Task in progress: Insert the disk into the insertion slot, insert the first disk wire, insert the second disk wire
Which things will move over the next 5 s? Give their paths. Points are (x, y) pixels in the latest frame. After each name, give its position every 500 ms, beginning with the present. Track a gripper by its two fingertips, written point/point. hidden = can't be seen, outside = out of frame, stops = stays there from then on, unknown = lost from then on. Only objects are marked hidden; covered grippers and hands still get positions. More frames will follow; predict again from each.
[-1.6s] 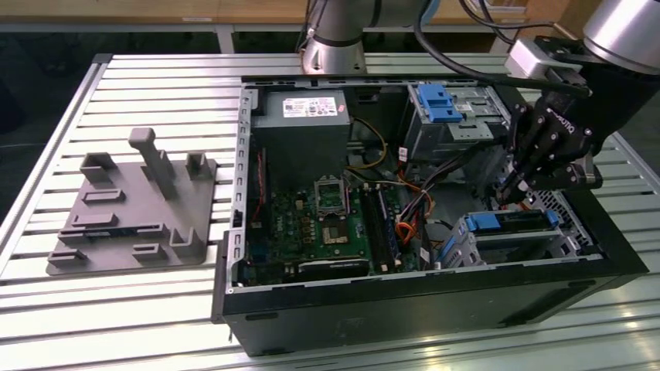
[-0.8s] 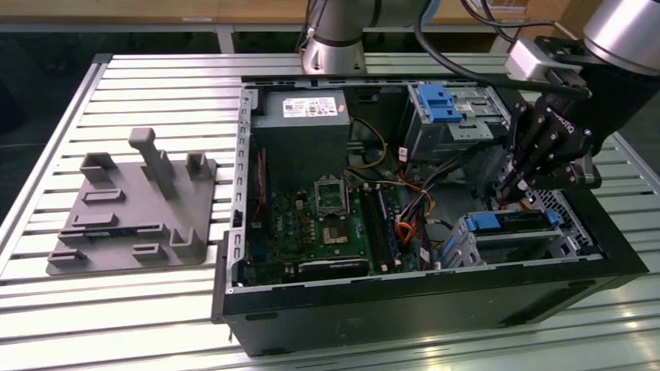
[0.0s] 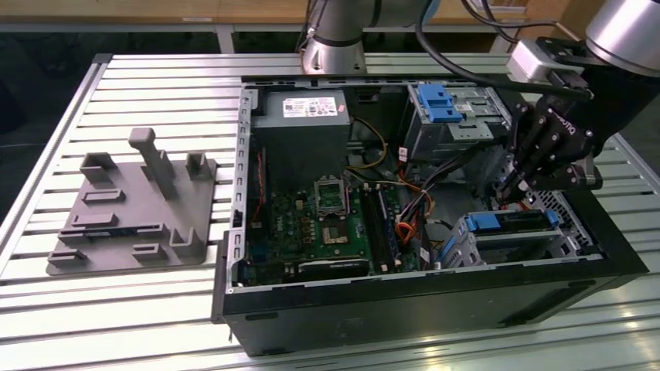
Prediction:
gripper: (507, 194)/(508, 197) (509, 196)/(511, 199) (510, 198)/(512, 201) (511, 200)/(513, 203) (513, 203)/(515, 206) (514, 205)/(515, 208) stops

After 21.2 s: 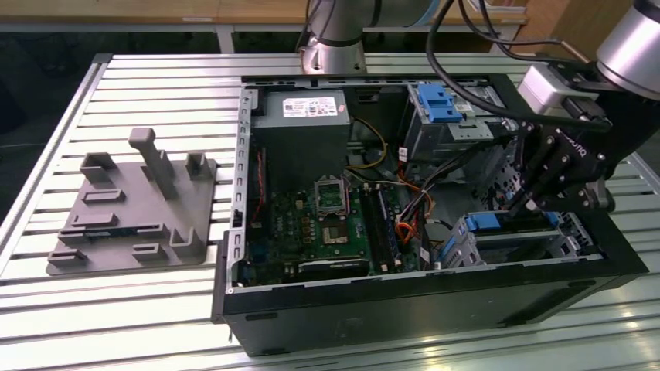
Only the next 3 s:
gripper: (514, 212)/(516, 216) (513, 213)/(515, 216) (513, 214)/(515, 217) (514, 209)/(518, 217) (512, 204)/(522, 220) (514, 197)/(524, 213) (521, 193)/(526, 199)

